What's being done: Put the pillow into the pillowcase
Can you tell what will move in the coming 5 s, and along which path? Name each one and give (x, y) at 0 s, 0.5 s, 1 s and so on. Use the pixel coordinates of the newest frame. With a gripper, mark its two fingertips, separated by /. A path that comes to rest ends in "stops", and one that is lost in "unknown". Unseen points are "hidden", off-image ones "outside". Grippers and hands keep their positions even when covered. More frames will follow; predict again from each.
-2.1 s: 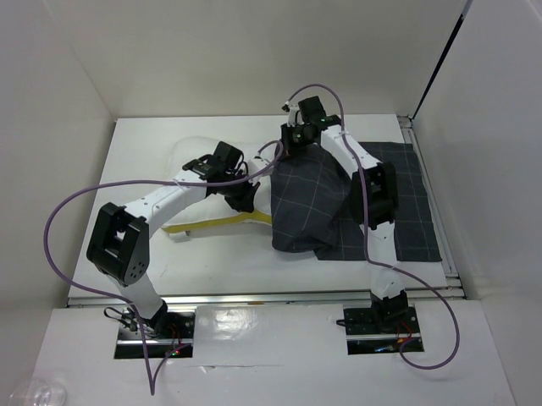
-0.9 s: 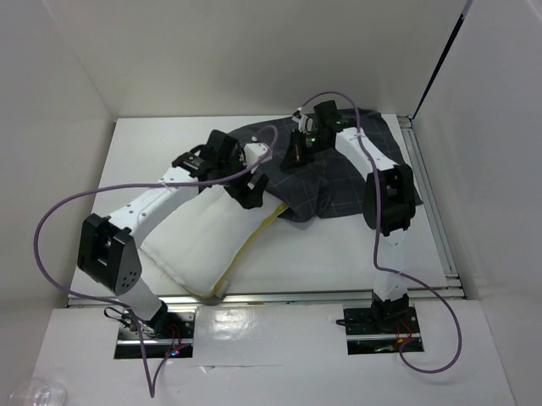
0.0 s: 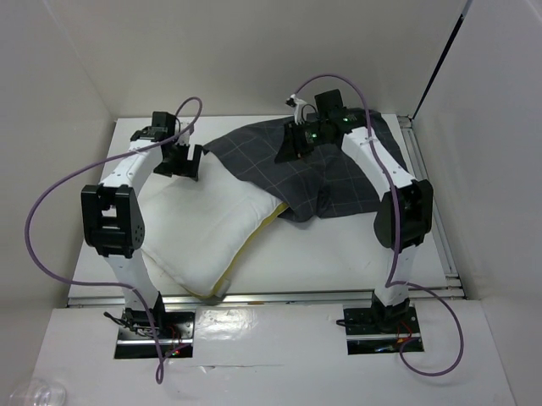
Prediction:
white pillow with yellow band: (225, 215) (225, 215) (224, 209) (223, 205) (225, 202) stops
dark checked pillowcase: (322, 165) (322, 165) (325, 164) (329, 165) (336, 167) (339, 171) stops
robot's left gripper: (171, 176)/(196, 179) (195, 186)/(195, 186) (196, 171)/(196, 171) (207, 158)/(207, 158) (221, 156)/(221, 156) (224, 157)/(224, 157) stops
robot's right gripper: (275, 161)/(278, 159) (266, 139)/(270, 137) (259, 134)/(267, 131) (250, 127)/(262, 123) (221, 129)/(237, 116) (235, 127)/(253, 114) (250, 119)/(250, 119) (227, 126)/(227, 126) (236, 119)/(254, 107) (255, 124)/(272, 114) (261, 127)/(261, 127)

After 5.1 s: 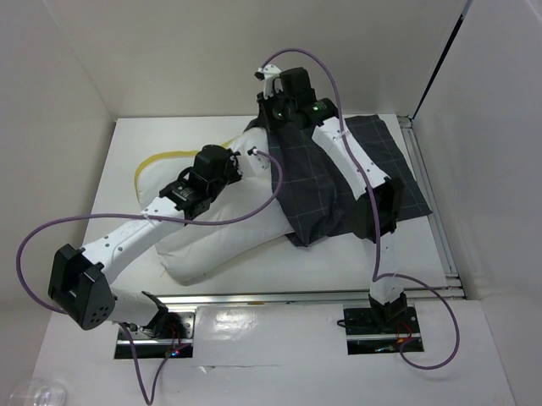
white pillow with yellow band: (228, 203) (227, 203) (229, 202) (231, 200) (235, 200) (233, 211) (237, 213) (240, 214) (242, 216) (248, 213) (256, 196)
dark checked pillowcase: (342, 174) (331, 168) (322, 170) (317, 172) (318, 174) (322, 175) (321, 178) (321, 179) (322, 180) (322, 179) (325, 172)
robot's left gripper: (225, 159)/(225, 159) (223, 159)/(223, 159) (227, 159)/(227, 159) (233, 159)/(233, 159) (239, 155)/(248, 171) (232, 148)/(250, 173) (196, 134)/(223, 155) (172, 148)/(200, 163) (173, 171)/(190, 178) (192, 173)/(192, 173) (207, 151)/(207, 151)
robot's right gripper: (256, 124)/(256, 124) (227, 143)/(227, 143) (218, 150)/(218, 150) (216, 154)/(216, 154) (220, 154)/(220, 154) (228, 144)/(228, 144) (230, 150)/(230, 150) (234, 147)/(234, 147) (235, 146)/(235, 146) (228, 150)/(228, 150) (226, 136)/(226, 136)

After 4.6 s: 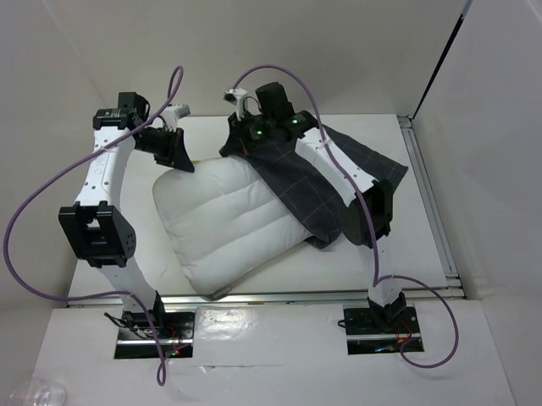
white pillow with yellow band: (249, 213) (259, 192) (269, 179) stops
dark checked pillowcase: (322, 179) (327, 169) (332, 155) (330, 153) stops
robot's left gripper: (194, 169)/(194, 169) (213, 144)/(213, 144) (227, 135)/(227, 135) (186, 142)/(207, 143) (220, 154)/(237, 177) (246, 218)/(251, 246) (266, 211)/(274, 236) (260, 208)/(268, 226) (249, 205)/(262, 228) (217, 225)/(230, 250) (217, 230)/(228, 253)
robot's right gripper: (222, 152)/(222, 152) (233, 128)/(233, 128) (236, 123)/(236, 122) (238, 128)/(253, 122) (294, 123)/(312, 114) (307, 145)/(326, 139) (307, 146)/(326, 140) (311, 145)/(329, 140) (310, 147)/(328, 141) stops

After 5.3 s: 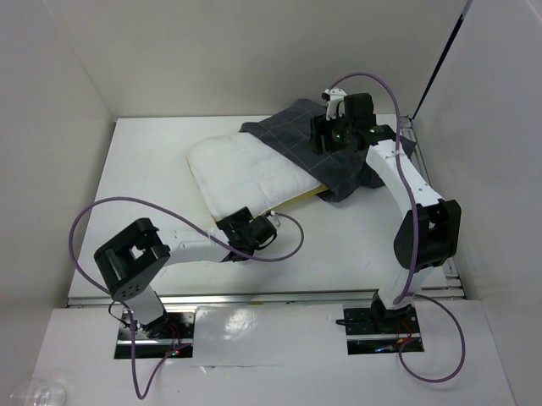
white pillow with yellow band: (274, 170) (284, 152) (284, 145) (283, 145) (283, 146) (281, 146) (282, 151) (293, 169) (294, 185) (292, 191) (290, 193)
dark checked pillowcase: (333, 148) (342, 144) (346, 142) (346, 142) (346, 143) (330, 144) (330, 157) (347, 183) (354, 193) stops
robot's left gripper: (223, 220)/(234, 238) (227, 195)/(227, 195) (220, 158)/(220, 158) (217, 162)/(217, 162) (214, 162)/(214, 162) (218, 159)/(218, 159) (220, 160)/(220, 160) (227, 170)/(227, 170) (226, 213)/(229, 215) (221, 188)/(232, 201) (199, 167)/(216, 175)
robot's right gripper: (308, 147)/(324, 142) (308, 153)/(325, 148) (316, 164)/(334, 158) (324, 160)/(341, 152) (332, 172)/(332, 172) (270, 151)/(270, 151) (246, 160)/(246, 160) (271, 147)/(280, 144) (278, 123)/(289, 122) (272, 153)/(284, 150) (276, 149)/(276, 149)

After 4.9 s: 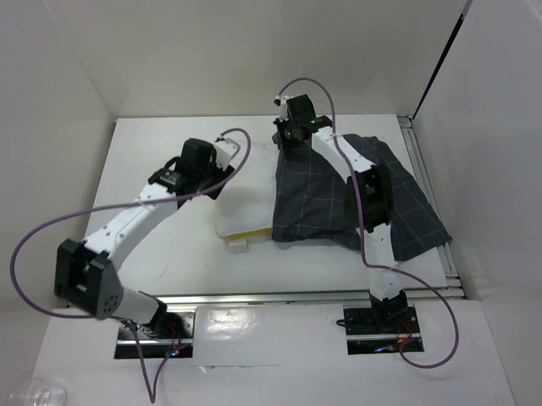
white pillow with yellow band: (292, 191) (283, 202) (279, 206) (280, 207) (278, 206) (275, 204) (291, 208) (302, 210) (305, 210) (301, 208) (297, 209)
dark checked pillowcase: (356, 196) (348, 197) (346, 198) (346, 198) (339, 196) (328, 194) (348, 199) (362, 203) (364, 203) (360, 200) (352, 199)
robot's left gripper: (205, 176)/(219, 186) (201, 152)/(215, 152) (204, 180)/(218, 179) (196, 185)/(203, 184) (212, 182)/(212, 182) (215, 175)/(215, 175) (215, 181)/(215, 181) (226, 183)/(226, 183) (226, 183)/(226, 183) (227, 184)/(227, 184) (230, 177)/(230, 177)
robot's right gripper: (278, 148)/(278, 148) (264, 162)/(264, 162) (262, 163)/(262, 163) (262, 163)/(262, 163) (251, 167)/(251, 167) (235, 169)/(235, 169) (240, 172)/(240, 172) (238, 162)/(242, 160) (267, 168)/(277, 163) (267, 163)/(267, 163) (234, 171)/(234, 171)

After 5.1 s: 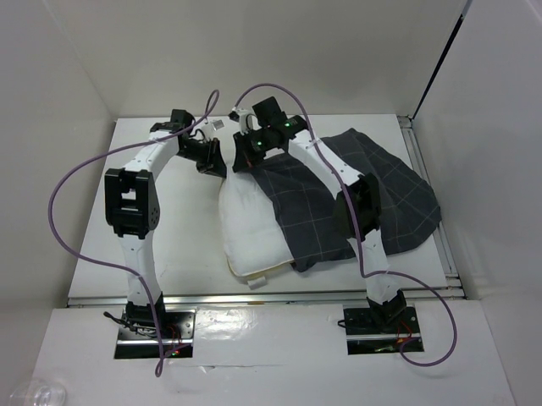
white pillow with yellow band: (296, 210) (296, 212) (295, 212) (295, 212) (295, 212) (295, 212) (295, 214) (316, 178) (311, 161) stops
dark checked pillowcase: (351, 199) (346, 202) (342, 203) (341, 203) (341, 203) (341, 203) (341, 204) (358, 179) (354, 163) stops
robot's left gripper: (231, 177)/(231, 177) (235, 180)/(235, 180) (189, 165)/(209, 163) (226, 206)/(235, 231) (228, 234)/(228, 265) (255, 246)/(248, 275) (261, 253)/(256, 270) (268, 207)/(268, 207) (258, 179)/(258, 179) (262, 177)/(262, 177) (263, 177)/(263, 177)
robot's right gripper: (233, 171)/(233, 171) (219, 175)/(219, 175) (249, 160)/(258, 156) (298, 177)/(309, 167) (298, 193)/(310, 181) (294, 200)/(305, 187) (297, 211)/(308, 198) (302, 208)/(314, 194) (296, 204)/(309, 195) (296, 204)/(307, 201) (293, 203)/(301, 201)

